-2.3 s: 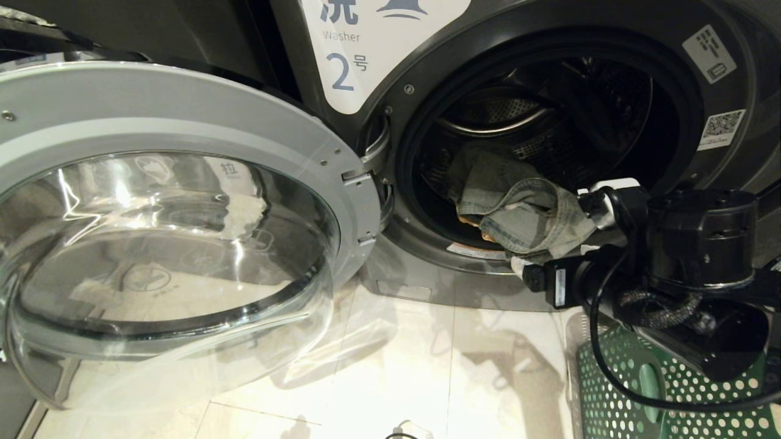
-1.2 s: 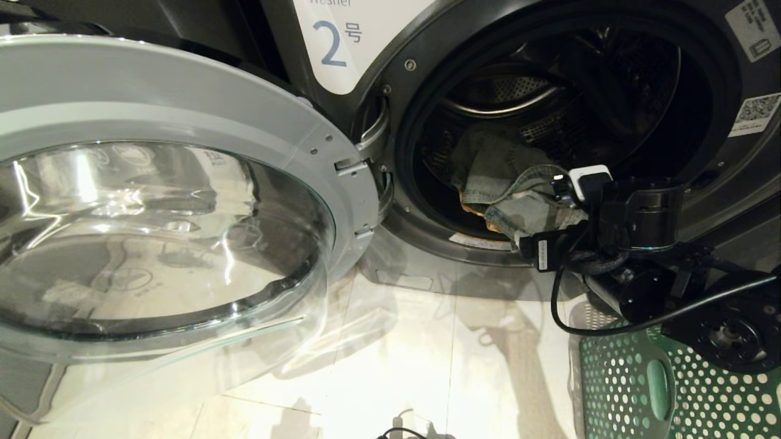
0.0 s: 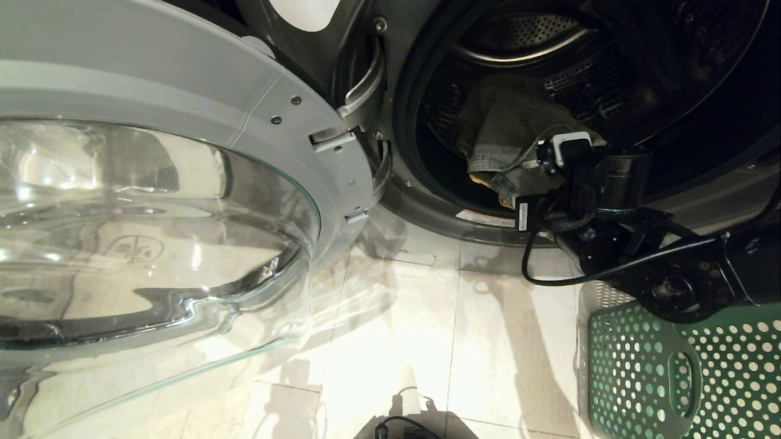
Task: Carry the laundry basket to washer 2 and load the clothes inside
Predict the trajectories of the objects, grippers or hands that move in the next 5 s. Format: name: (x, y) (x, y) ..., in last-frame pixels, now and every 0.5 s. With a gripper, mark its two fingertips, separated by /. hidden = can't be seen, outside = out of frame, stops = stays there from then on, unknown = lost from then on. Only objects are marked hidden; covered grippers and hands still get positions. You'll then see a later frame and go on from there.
grey-green garment: (522, 141) (515, 125) (517, 108) (516, 90) (518, 79) (519, 74) (522, 105) (527, 107) stops
orange garment: (503, 176) (500, 166) (499, 153) (499, 146) stops
robot's right gripper: (517, 195)/(558, 191) (538, 160)/(545, 160) (535, 130)/(541, 130) (552, 76)/(559, 77) (564, 52)/(572, 53) (566, 50)/(575, 50) (539, 54)/(576, 55) (489, 70)/(544, 71) (465, 117)/(514, 114) (556, 191)/(558, 190) (635, 313)/(638, 312)

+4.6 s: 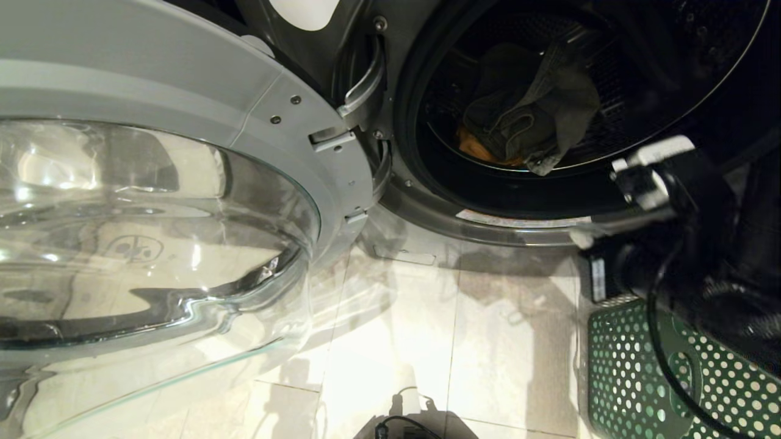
grey-green garment: (531, 107) (531, 107) (531, 107) (531, 107) (531, 107) (531, 107) (531, 107) (531, 107) (531, 107) (528, 113) (517, 133)
orange garment: (498, 141) (498, 141) (498, 141) (498, 141) (498, 141) (498, 141) (498, 141) (498, 141) (498, 141) (495, 146) (486, 164)
round glass washer door: (98, 213) (98, 213) (98, 213) (98, 213) (98, 213) (98, 213) (98, 213) (98, 213) (98, 213) (102, 215) (119, 219)
robot's right gripper: (577, 229)/(580, 228) (646, 324)/(649, 323) (702, 418)/(705, 417) outside outside outside stops

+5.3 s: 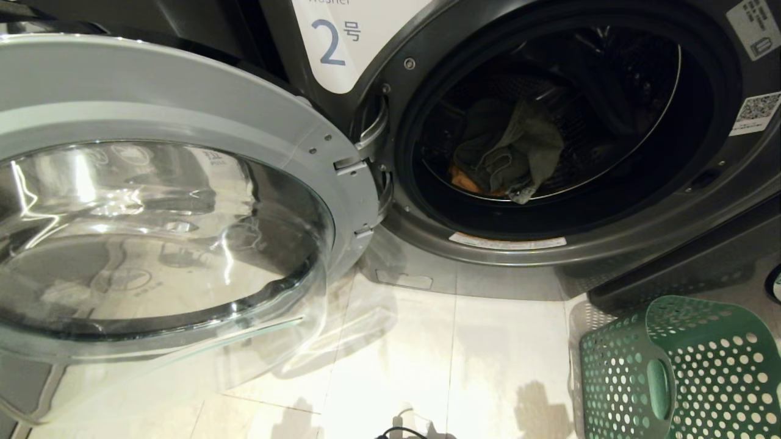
grey-green garment: (509, 149) (499, 174) (490, 196) (486, 211) (483, 198) (481, 185) stops
orange garment: (481, 178) (472, 200) (466, 221) (462, 234) (461, 221) (459, 207) stops
round glass washer door: (132, 223) (160, 232) (184, 244) (196, 253) (214, 230) (232, 206) stops

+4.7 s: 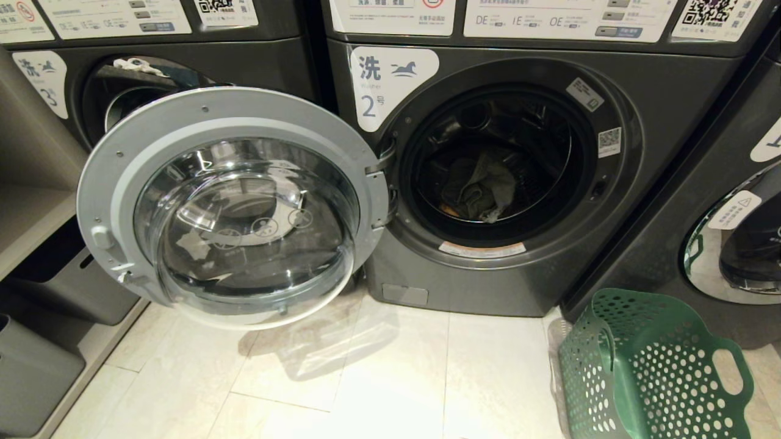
round glass washer door: (233, 205) (233, 205) (233, 205) (233, 205) (233, 205) (233, 205) (231, 205) (230, 220) (242, 241) (345, 266) (441, 263)
robot's left gripper: outside outside outside outside outside (25, 85)/(28, 85) (93, 125)/(95, 124) (119, 146)/(121, 145) (157, 164)/(159, 162) (226, 160)/(227, 158) (301, 188)/(303, 186)

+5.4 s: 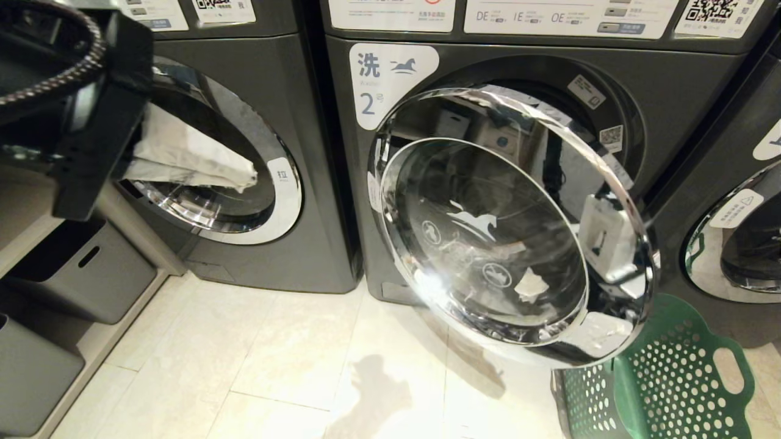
round glass washer door: (511, 227) (517, 186) (515, 173) (515, 173) (511, 168) (508, 164) stops
robot's left gripper: (257, 170)/(259, 168) (33, 201)/(34, 197) outside outside outside outside outside outside outside outside outside
robot's right gripper: outside (747, 349)/(750, 349) (626, 267)/(628, 267) (605, 249)/(607, 249) (606, 225)/(608, 225) (606, 205)/(608, 205) (605, 201)/(607, 201) (631, 230)/(633, 230) (724, 385)/(727, 385) outside outside

